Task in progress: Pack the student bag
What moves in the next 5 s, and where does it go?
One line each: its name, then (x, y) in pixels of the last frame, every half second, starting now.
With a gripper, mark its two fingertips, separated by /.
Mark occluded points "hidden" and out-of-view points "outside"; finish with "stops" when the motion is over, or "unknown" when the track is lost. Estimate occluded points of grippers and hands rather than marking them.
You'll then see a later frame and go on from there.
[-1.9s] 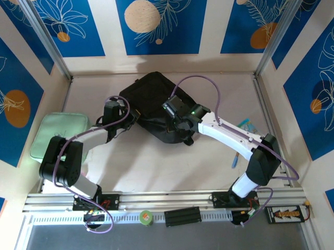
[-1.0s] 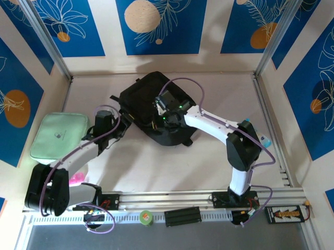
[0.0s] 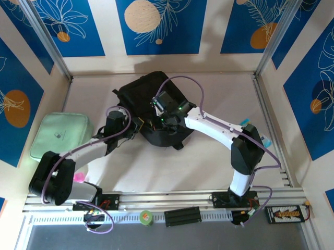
robot's left gripper: (142, 122)/(142, 122) (140, 122)/(140, 122) (139, 121)/(140, 121) (140, 116)/(140, 116) (133, 122)/(138, 118) (137, 126)/(141, 121) (138, 122)/(138, 122) (135, 123)/(135, 123) (135, 126)/(135, 125) (137, 126)/(137, 126) (138, 124)/(138, 124)
robot's right gripper: (153, 127)/(154, 126) (163, 129)/(164, 129) (168, 126)/(169, 126) (166, 129)/(167, 129) (154, 129)/(154, 129) (151, 131)/(151, 131) (157, 130)/(157, 130) (159, 129)/(161, 129) (162, 126)/(169, 126) (171, 122)/(179, 123) (147, 122)/(157, 121)

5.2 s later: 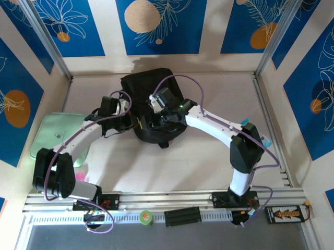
robot's left gripper: (138, 124)/(138, 124) (138, 124)/(138, 124) (136, 124)/(136, 124) (137, 125)/(137, 125) (127, 129)/(130, 127) (132, 133)/(139, 127) (140, 130)/(140, 129) (140, 130)/(140, 130) (141, 128)/(142, 128) stops
robot's right gripper: (142, 126)/(152, 124) (146, 124)/(151, 123) (152, 124)/(152, 124) (159, 128)/(159, 128) (156, 132)/(156, 132) (152, 137)/(153, 137) (155, 136)/(155, 136) (167, 134)/(168, 134) (174, 128)/(174, 129) (159, 131)/(160, 131) (173, 129)/(174, 129)

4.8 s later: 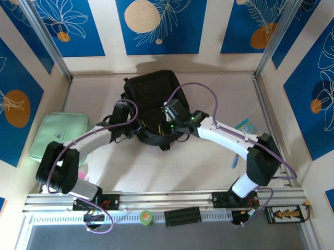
black backpack: (157, 107) (157, 106) (157, 106) (158, 107) (157, 108) (158, 108) (162, 107) (165, 107) stops
robot's left gripper: (142, 127)/(142, 127) (142, 127)/(142, 126) (133, 131)/(141, 126) (148, 139)/(154, 134) (149, 137)/(149, 137) (146, 138)/(146, 138) (142, 128)/(143, 128) (125, 125)/(133, 119) (140, 133)/(146, 127) (143, 129)/(143, 129) (144, 130)/(144, 129)
robot's right gripper: (161, 130)/(161, 130) (174, 129)/(174, 129) (164, 132)/(164, 132) (162, 140)/(162, 140) (173, 135)/(173, 135) (184, 132)/(184, 132) (180, 132)/(180, 132) (158, 133)/(159, 133) (156, 133)/(156, 133) (162, 133)/(162, 133) (178, 129)/(179, 129)

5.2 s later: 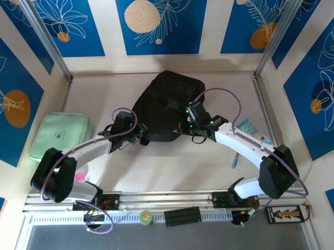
black backpack: (168, 107) (166, 109) (165, 111) (163, 116) (163, 116) (163, 116) (163, 116) (163, 116) (163, 116) (162, 117) (157, 120)
robot's left gripper: (143, 130)/(144, 129) (141, 132)/(141, 131) (139, 137)/(140, 137) (129, 149)/(139, 144) (155, 113)/(166, 113) (171, 105)/(179, 107) (170, 107)/(177, 109) (172, 108)/(173, 108) (165, 106)/(165, 106) (142, 98)/(142, 98) (131, 114)/(132, 114)
robot's right gripper: (181, 129)/(182, 129) (190, 125)/(190, 125) (190, 118)/(191, 118) (188, 128)/(190, 128) (193, 109)/(203, 114) (189, 114)/(198, 121) (185, 117)/(195, 123) (185, 118)/(194, 124) (191, 122)/(192, 122) (194, 121)/(195, 121) (180, 107)/(186, 109)

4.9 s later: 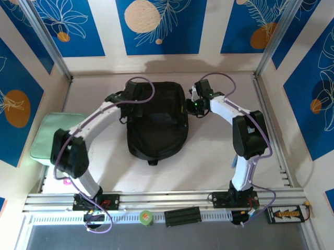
black backpack: (158, 120) (154, 122) (152, 124) (152, 124) (153, 124) (159, 123) (165, 122) (168, 122) stops
pencil with blue cap: (237, 156) (237, 156) (237, 156) (237, 155) (232, 151) (214, 138) (196, 124) (186, 122) (181, 129) (178, 132) (179, 132)
robot's left gripper: (132, 110)/(133, 110) (122, 122)/(134, 121) (113, 129)/(130, 126) (112, 129)/(130, 125) (118, 131)/(135, 128) (137, 143)/(151, 140) (154, 144)/(170, 144) (140, 114)/(154, 116) (154, 108)/(163, 114) (159, 108)/(163, 116) (160, 115)/(161, 116)
robot's right gripper: (183, 111)/(186, 112) (205, 112)/(217, 117) (230, 143)/(241, 152) (233, 151)/(238, 155) (234, 151)/(234, 152) (219, 131)/(219, 132) (202, 118)/(203, 118) (178, 126)/(178, 126) (178, 130)/(178, 130) stops

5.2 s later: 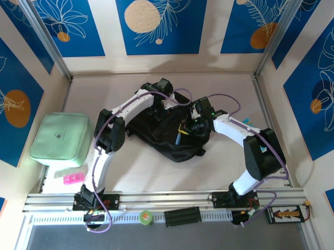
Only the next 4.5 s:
pencil with blue cap: (180, 132) (188, 131) (190, 130) (182, 121) (170, 116) (168, 120) (172, 124) (176, 129) (178, 132) (178, 132)
robot's left gripper: (162, 118)/(162, 118) (170, 127)/(170, 128) (174, 123)/(179, 127) (152, 124)/(158, 125) (162, 133)/(164, 134) (164, 137)/(166, 138) (162, 131)/(166, 132) (164, 119)/(171, 121) (163, 119)/(172, 123) (159, 119)/(173, 125)
robot's right gripper: (180, 131)/(180, 131) (189, 129)/(190, 129) (190, 129)/(190, 129) (186, 117)/(186, 118) (166, 115)/(166, 115) (167, 122)/(167, 123) (176, 128)/(176, 128) (178, 129)/(178, 129) stops

